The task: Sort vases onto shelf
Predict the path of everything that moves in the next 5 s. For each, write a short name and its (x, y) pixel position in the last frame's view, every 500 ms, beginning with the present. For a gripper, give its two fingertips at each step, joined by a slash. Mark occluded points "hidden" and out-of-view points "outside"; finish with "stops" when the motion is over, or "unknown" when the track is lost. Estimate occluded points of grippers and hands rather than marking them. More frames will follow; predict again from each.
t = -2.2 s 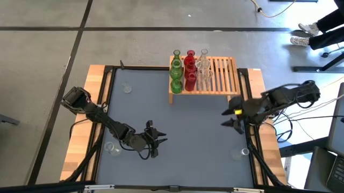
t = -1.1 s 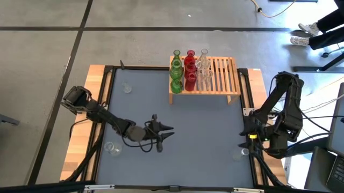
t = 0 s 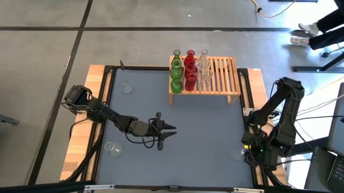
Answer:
clear narrow-neck vase: (239, 154) (239, 153) (227, 148) (214, 139) (213, 140) (213, 140) (213, 140) (213, 140) (213, 140) (213, 140) (214, 135)
robot's right gripper: (244, 155)/(248, 146) (241, 153)/(243, 148) (232, 148)/(234, 144) (219, 140)/(220, 136) (212, 139)/(214, 133) (216, 143)/(219, 132) (224, 145)/(227, 136) (221, 148)/(223, 138) (216, 142)/(219, 132) (209, 139)/(213, 129) (210, 135)/(211, 132)

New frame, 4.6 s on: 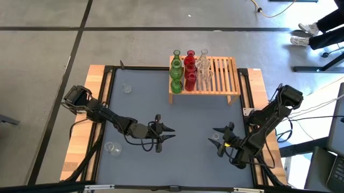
clear narrow-neck vase: (213, 140) (214, 134) (215, 128) (218, 113) (224, 87) (222, 71) (218, 65) (215, 62) stops
robot's left gripper: (175, 131)/(175, 135) (175, 131)/(175, 135) (173, 138)/(173, 142) (172, 140)/(172, 144) (172, 139)/(172, 143) (173, 137)/(173, 141) (173, 137)/(173, 141) (173, 136)/(173, 140) (173, 137)/(173, 141) (173, 137)/(173, 141) (175, 133)/(175, 137)
robot's right gripper: (208, 139)/(213, 129) (210, 135)/(212, 132) (213, 131)/(214, 128) (213, 110)/(214, 107) (223, 80)/(225, 77) (220, 66)/(222, 63) (215, 55)/(217, 53) (213, 55)/(214, 54) (212, 56)/(215, 52) (215, 53)/(223, 46) (217, 78)/(219, 67)

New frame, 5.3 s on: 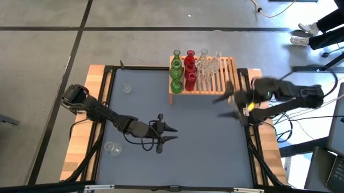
clear wide-mouth vase: (113, 148) (113, 148) hidden hidden hidden hidden hidden hidden hidden hidden (176, 142)
robot's left gripper: (177, 131)/(177, 136) (163, 140)/(164, 148) (119, 148)/(125, 154) (109, 147)/(115, 151) (113, 147)/(115, 150) (128, 145)/(129, 146) (152, 143)/(153, 145) (168, 144)/(168, 146) (175, 144)/(175, 147) (177, 142)/(177, 146) (168, 139)/(168, 144)
robot's right gripper: (217, 113)/(213, 101) (215, 130)/(212, 117) (214, 133)/(212, 121) (214, 133)/(212, 121) (213, 133)/(211, 121) (210, 134)/(208, 122) (211, 137)/(209, 126) (215, 144)/(213, 133) (217, 147)/(215, 135) (217, 146)/(215, 135) (212, 147)/(210, 136)

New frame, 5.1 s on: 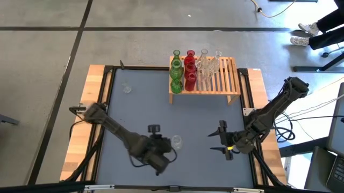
clear wide-mouth vase: (176, 142) (176, 142) (176, 142) (176, 142) (176, 142) (178, 140) (192, 134) (205, 124) (216, 111) (225, 100) (229, 92)
robot's right gripper: (210, 148)/(209, 137) (199, 147)/(198, 136) (186, 146)/(185, 136) (175, 146)/(176, 136) (173, 142)/(174, 137) (175, 141)/(176, 136) (186, 138)/(187, 133) (202, 125)/(204, 120) (216, 111)/(218, 105) (225, 99)/(227, 94) (231, 90)/(233, 86)

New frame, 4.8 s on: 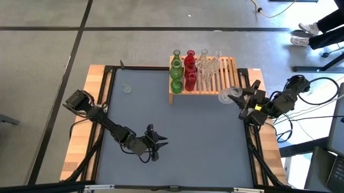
clear wide-mouth vase: (229, 95) (228, 88) (226, 81) (219, 75) stops
robot's left gripper: (167, 139)/(168, 143) (169, 136)/(170, 139) (169, 134)/(170, 137) (169, 134)/(170, 137) (169, 134)/(170, 137) (169, 134)/(170, 137) (169, 134)/(170, 137) (169, 134)/(170, 137) (171, 130)/(172, 135) (169, 133)/(170, 139) (160, 123)/(162, 129)
robot's right gripper: (229, 95)/(231, 90) (227, 87)/(230, 83) (224, 78)/(227, 74) (216, 71)/(219, 68) (214, 70)/(217, 67) (212, 71)/(216, 66) (213, 68)/(220, 61) (219, 71)/(225, 63) (214, 103)/(216, 92) (215, 119)/(216, 107) (213, 134)/(213, 121)

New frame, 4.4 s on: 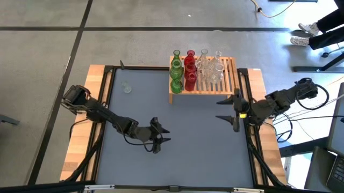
robot's left gripper: (170, 133)/(171, 139) (161, 124)/(163, 129) (145, 105)/(148, 110) (127, 89)/(132, 92) (124, 80)/(129, 83) (123, 86)/(128, 89) (130, 88)/(131, 89) (143, 101)/(143, 102) (156, 123)/(156, 124) (170, 140)/(170, 141) (170, 141)/(170, 142)
robot's right gripper: (216, 115)/(217, 104) (213, 132)/(213, 119) (213, 135)/(213, 122) (214, 135)/(213, 123) (214, 135)/(213, 122) (214, 135)/(213, 123) (214, 135)/(213, 123) (214, 138)/(213, 126) (215, 150)/(213, 138) (217, 155)/(215, 142) (217, 155)/(215, 142)

